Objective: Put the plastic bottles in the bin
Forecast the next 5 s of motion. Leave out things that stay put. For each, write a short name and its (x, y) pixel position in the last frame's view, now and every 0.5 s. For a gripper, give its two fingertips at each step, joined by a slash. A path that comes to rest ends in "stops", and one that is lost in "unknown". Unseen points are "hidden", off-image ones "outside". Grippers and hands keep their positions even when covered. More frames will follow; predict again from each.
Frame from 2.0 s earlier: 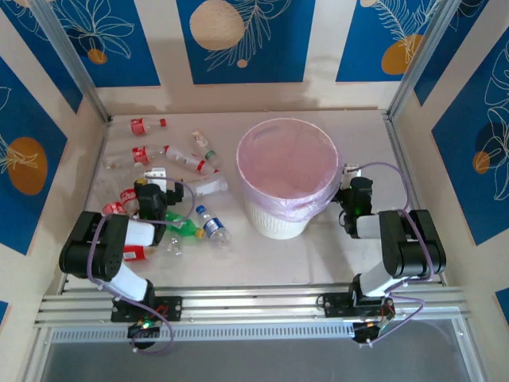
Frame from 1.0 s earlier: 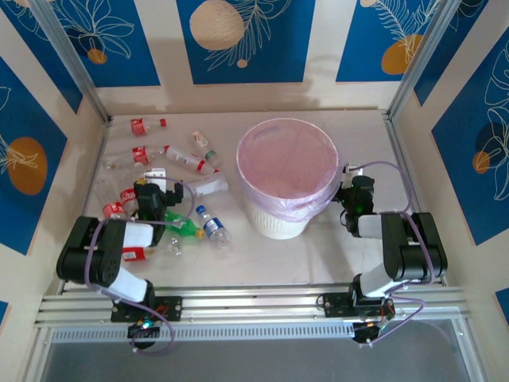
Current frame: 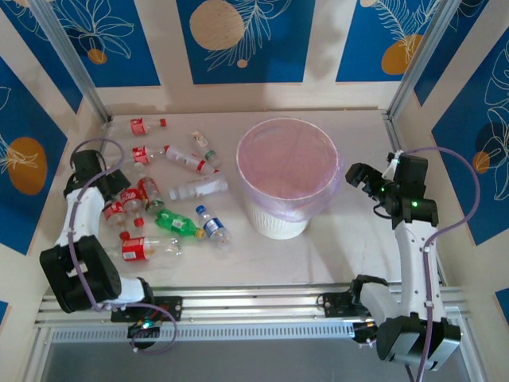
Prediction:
large clear bottle with red label and red cap: (111, 207) (114, 208) (118, 204) (120, 203) (121, 203) (122, 203) (120, 203) (121, 200) (130, 188) (144, 171) (167, 165)
clear cola bottle with red cap: (137, 127) (137, 127) (137, 127) (137, 127) (137, 127) (137, 127) (137, 127) (137, 127) (136, 121) (134, 111) (134, 111)
clear cola bottle with red cap: (137, 156) (137, 156) (137, 147) (137, 142) stops
clear cola bottle with red cap: (129, 196) (134, 193) (139, 190) (140, 189) (140, 189) (140, 189) (142, 189) (143, 186) (143, 180) (142, 174) (141, 174)
bottle with red and green label: (149, 189) (155, 188) (159, 186) stops
robot's left gripper: (96, 200)/(119, 184) (104, 211)/(120, 198) (109, 210)/(125, 197) (102, 184)/(118, 169) (133, 158)/(148, 144) (105, 199)/(127, 182) (107, 201)/(126, 187) (111, 200)/(124, 190) (103, 172)/(115, 162) (133, 164)/(141, 156) (155, 154)/(162, 148)
robot's right gripper: (354, 173)/(379, 188) (350, 174)/(375, 187) (351, 171)/(376, 184) (354, 154)/(379, 164) (268, 151)/(289, 142) (267, 146)/(291, 138) (297, 143)/(321, 140) (300, 144)/(323, 142) (280, 149)/(303, 143) (230, 158)/(250, 146) (180, 193)/(193, 173)

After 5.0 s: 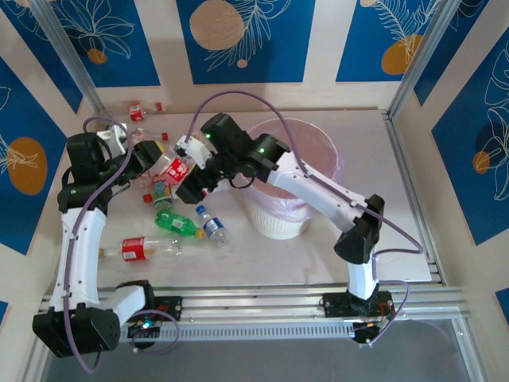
large clear bottle with red label and red cap: (167, 165) (161, 163) (168, 156) (176, 149) (202, 141) (256, 133) (300, 130) (296, 152) (282, 175) stops
white bin with pink liner: (288, 177) (288, 177) (288, 177) (288, 177) (290, 177) (296, 176) (301, 175) stops
robot's left gripper: (156, 154)/(162, 148) (154, 152)/(161, 146) (162, 154)/(167, 149) (159, 156)/(169, 146) (153, 156)/(166, 144) (155, 171)/(170, 155) (140, 206)/(163, 189) (129, 225)/(155, 208) (129, 243)/(155, 223) (136, 256)/(155, 231) (137, 259)/(152, 237)
robot's right gripper: (179, 194)/(193, 173) (169, 184)/(185, 163) (170, 180)/(187, 157) (174, 175)/(184, 161) (203, 132)/(216, 121) (275, 104)/(291, 96) (290, 150)/(305, 145) (286, 159)/(306, 153) (286, 154)/(310, 148) (291, 149)/(315, 140) (296, 153)/(321, 146)

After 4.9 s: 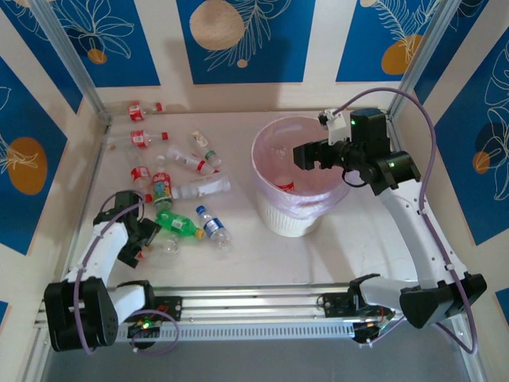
large clear bottle with red label and yellow cap: (140, 246) (136, 223) (133, 201) (173, 164) (205, 151) (212, 151) (213, 150) (213, 150) (215, 143) (236, 119) (276, 133)
robot's left gripper: (137, 259)/(153, 236) (136, 250)/(147, 234) (128, 220)/(140, 206) (179, 163)/(194, 157) (208, 160)/(220, 161) (213, 161)/(223, 167) (215, 158)/(224, 165) (215, 157)/(225, 163) (208, 154)/(226, 166) (195, 153)/(214, 168) (184, 166)/(208, 166)
robot's right gripper: (296, 152)/(320, 144) (297, 154)/(321, 147) (292, 156)/(315, 149) (265, 143)/(287, 135) (213, 140)/(234, 129) (205, 134)/(228, 128) (199, 135)/(221, 131) (199, 134)/(216, 131) (198, 130)/(213, 128) (224, 91)/(240, 88) (290, 87)/(308, 83)

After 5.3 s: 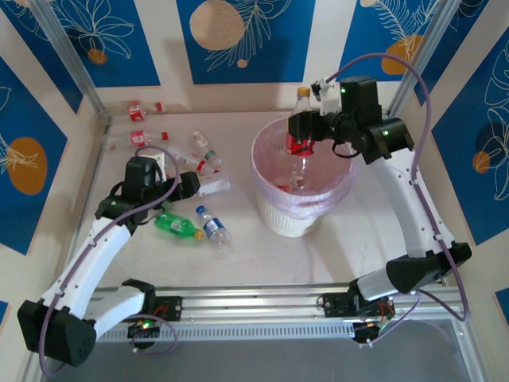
large clear bottle with red label and yellow cap: (300, 142) (292, 166) (289, 170) (289, 172) stops
green bottle with yellow cap: (177, 225) (177, 225) (177, 225) (177, 225) (177, 225) (177, 227) (175, 230) (175, 228) (180, 201) (190, 169) (199, 149)
robot's left gripper: (167, 186)/(194, 180) (158, 211)/(185, 200) (160, 226)/(185, 211) (162, 232)/(184, 214) (163, 233)/(185, 214) (163, 235)/(183, 214) (163, 237)/(178, 220) (164, 233)/(175, 220) (166, 217)/(176, 206) (189, 159)/(195, 149) (194, 150)/(197, 141)
robot's right gripper: (291, 124)/(308, 121) (282, 156)/(298, 154) (276, 165)/(295, 162) (272, 165)/(296, 160) (276, 153)/(302, 146) (287, 144)/(304, 141) (279, 151)/(289, 149) (274, 154)/(292, 151) (278, 140)/(301, 133) (230, 168)/(253, 154) (195, 173)/(219, 160)

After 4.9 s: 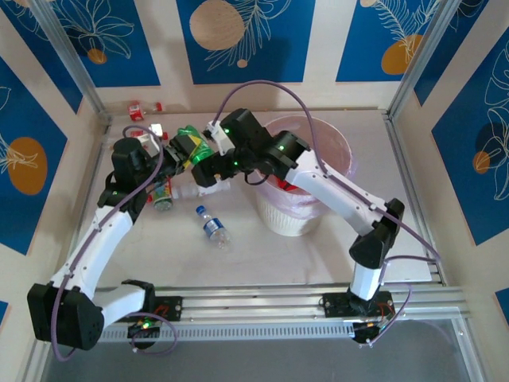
green bottle with yellow cap: (199, 150) (198, 149) (196, 146) (233, 122) (291, 132) (306, 156) (308, 173) (309, 189) (309, 189) (309, 189) hidden
water bottle with blue label: (214, 227) (214, 227) (214, 227) (214, 227) (214, 227) (213, 228) (212, 230) (212, 232) (213, 225) (212, 211) (208, 185)
robot's left gripper: (194, 150)/(197, 141) (195, 149)/(197, 140) (195, 155)/(197, 135) (191, 158)/(192, 138) (183, 181)/(194, 162) (184, 219)/(204, 205) (187, 226)/(210, 213) (195, 228)/(212, 217) (199, 223)/(211, 215) (200, 195)/(211, 188) (196, 173)/(204, 165)
robot's right gripper: (198, 174)/(223, 160) (191, 166)/(210, 157) (192, 161)/(207, 154) (227, 141)/(242, 134) (295, 146)/(312, 143) (299, 163)/(320, 159) (295, 154)/(319, 149) (293, 156)/(316, 151) (281, 173)/(302, 165) (255, 180)/(275, 167) (217, 185)/(237, 168)

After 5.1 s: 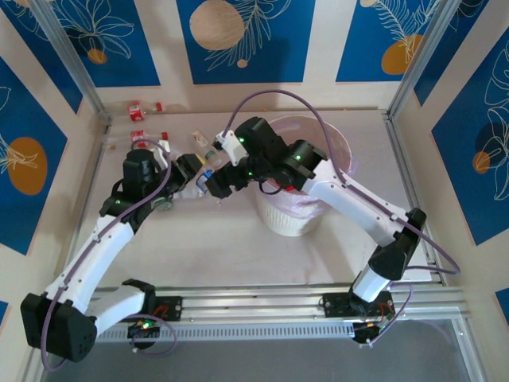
water bottle with blue label: (207, 180) (205, 174) (231, 157) (264, 138) (297, 119) (304, 139) (307, 160) (312, 184) stops
robot's left gripper: (194, 170)/(201, 161) (192, 164)/(197, 156) (188, 167)/(198, 152) (175, 174)/(185, 154) (172, 189)/(187, 172) (173, 198)/(193, 184) (176, 195)/(196, 182) (179, 192)/(201, 181) (186, 170)/(211, 172) (193, 176)/(215, 186) (194, 193)/(218, 196)
robot's right gripper: (211, 185)/(231, 168) (203, 190)/(221, 175) (204, 187)/(218, 176) (224, 164)/(238, 154) (289, 135)/(307, 130) (297, 152)/(313, 149) (293, 164)/(317, 160) (295, 151)/(313, 148) (293, 153)/(315, 149) (298, 157)/(322, 153) (299, 157)/(323, 154)

